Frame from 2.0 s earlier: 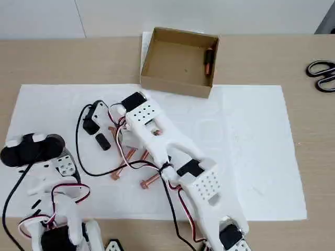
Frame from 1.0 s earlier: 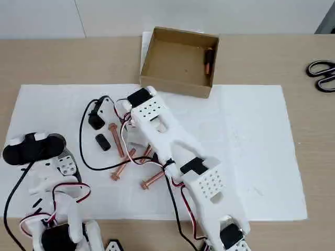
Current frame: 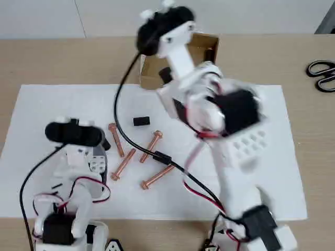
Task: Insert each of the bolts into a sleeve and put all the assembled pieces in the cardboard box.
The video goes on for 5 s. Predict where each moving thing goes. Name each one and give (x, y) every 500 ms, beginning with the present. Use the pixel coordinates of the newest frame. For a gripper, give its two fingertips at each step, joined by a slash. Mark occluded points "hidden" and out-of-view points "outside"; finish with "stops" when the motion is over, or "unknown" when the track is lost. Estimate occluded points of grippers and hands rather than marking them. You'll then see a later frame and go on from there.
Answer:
black sleeve: (166, 75) (201, 104) (236, 132) (247, 140) (252, 142) (257, 145) stops
left gripper: (94, 132)/(98, 132) (94, 125)/(99, 125) (93, 118)/(99, 119) (107, 126)/(115, 129) (125, 137)/(135, 144) (142, 149)/(155, 160) (149, 158)/(162, 170) (148, 168)/(162, 181) (143, 175)/(154, 189) (137, 172)/(148, 185) (140, 154)/(153, 165)
right gripper: (164, 79)/(173, 75) (198, 107)/(208, 104) (232, 135)/(243, 133) (243, 142)/(254, 141) (248, 143)/(258, 143) (252, 145)/(263, 146) stops

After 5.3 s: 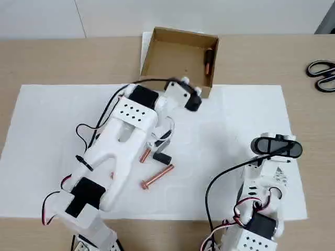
copper bolt: (151, 147) (151, 147) (149, 152) (149, 152) (149, 152) (149, 152) (149, 152) (150, 152) (152, 141) (143, 118) (123, 100)
black sleeve: (258, 145) (258, 145) (258, 145) (258, 145) (258, 145) (258, 145) (258, 145) (258, 145) (258, 145) hidden (185, 127)
left gripper: (142, 143)/(157, 152) (144, 133)/(158, 139) (143, 130)/(157, 136) (147, 130)/(160, 136) (147, 137)/(160, 144) (146, 140)/(158, 147) (145, 143)/(157, 149) (149, 144)/(157, 149) (154, 134)/(159, 137) (143, 108)/(149, 111) (121, 91)/(128, 93)
right gripper: (253, 145)/(264, 146) (253, 145)/(264, 146) (253, 145)/(264, 146) (253, 145)/(264, 146) (253, 145)/(264, 146) (253, 145)/(264, 146) (253, 145)/(264, 146) (253, 145)/(264, 146) (246, 143)/(257, 144) (216, 134)/(227, 132) (178, 128)/(190, 122)

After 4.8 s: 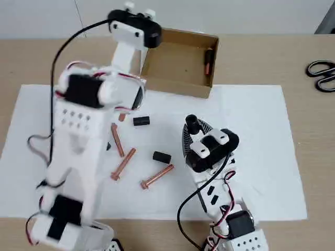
copper bolt: (126, 106) (118, 92) (136, 98) (154, 103) (164, 106) (156, 108) (156, 110) (157, 112) (158, 113) (160, 115) (163, 121)
black sleeve: (193, 124) (173, 132) (173, 130) (172, 128) (172, 127) (172, 126) (172, 126) (172, 126) (170, 128) (168, 130) (168, 130)
left gripper: (125, 95)/(131, 97) (115, 85)/(124, 86) (130, 91)/(140, 92) (145, 96)/(156, 97) (152, 98)/(165, 99) (146, 100)/(158, 101) (145, 101)/(157, 101) (146, 102)/(158, 102) (147, 102)/(159, 103) (149, 102)/(161, 104) (145, 109)/(165, 113)
right gripper: (186, 125)/(198, 120) (166, 133)/(177, 127) (166, 131)/(177, 124) (165, 129)/(177, 121) (165, 128)/(177, 120) (164, 127)/(176, 119) (164, 127)/(176, 119) (164, 127)/(176, 119) (162, 129)/(175, 120) (161, 131)/(172, 122) (161, 131)/(172, 122)

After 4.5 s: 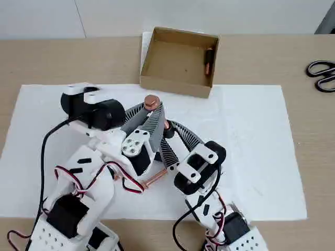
copper bolt: (160, 115) (163, 121) (167, 128) hidden hidden hidden hidden hidden hidden (200, 56) hidden
left gripper: (149, 102)/(161, 104) (145, 109)/(165, 113) (142, 115)/(169, 122) (131, 117)/(156, 124) (116, 117)/(132, 121) (100, 116)/(108, 118) (94, 116)/(98, 117) stops
right gripper: (161, 131)/(172, 122) (161, 131)/(172, 122) (161, 131)/(173, 123) (168, 117)/(180, 110) (181, 94)/(192, 89) (194, 71)/(204, 67) (197, 60)/(207, 57) (194, 56)/(204, 53) (191, 55)/(202, 52) (188, 51)/(203, 46) (184, 47)/(201, 42)

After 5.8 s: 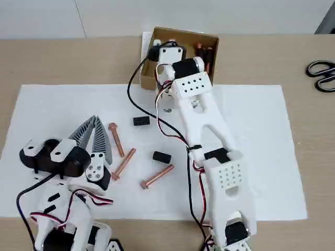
black sleeve: (162, 157) (162, 157) (162, 157) hidden (162, 157) (162, 157) hidden hidden (164, 145) (171, 127) hidden
left gripper: (94, 116)/(97, 117) (94, 116)/(97, 117) (78, 120)/(82, 121) (77, 121)/(81, 121) (77, 121)/(81, 121) (77, 121)/(81, 121) (77, 121)/(81, 121) (77, 121)/(81, 121) (77, 121)/(81, 121) (78, 122)/(82, 123) (87, 126)/(91, 126)
right gripper: (164, 90)/(180, 86) (160, 113)/(176, 107) (159, 139)/(175, 134) (155, 160)/(170, 151) (153, 161)/(167, 151) (154, 163)/(167, 152) (157, 162)/(166, 151) (159, 159)/(165, 149) (161, 148)/(167, 140) (168, 130)/(175, 122) (176, 135)/(184, 129)

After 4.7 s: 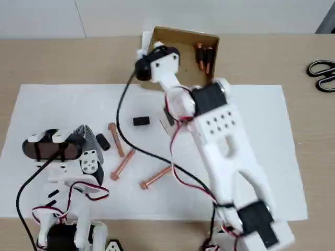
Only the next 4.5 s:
left gripper: (82, 125)/(86, 125) (91, 126)/(95, 127) (81, 130)/(85, 131) (83, 118)/(87, 119) (89, 117)/(96, 118) (94, 119)/(106, 122) (99, 121)/(116, 125) (106, 123)/(126, 127) (112, 133)/(132, 131) (113, 136)/(133, 131)
right gripper: (172, 125)/(180, 119) (180, 143)/(188, 137) (181, 148)/(190, 142) (184, 139)/(194, 133) (191, 137)/(201, 132) (198, 138)/(208, 133) (205, 138)/(216, 135) stops

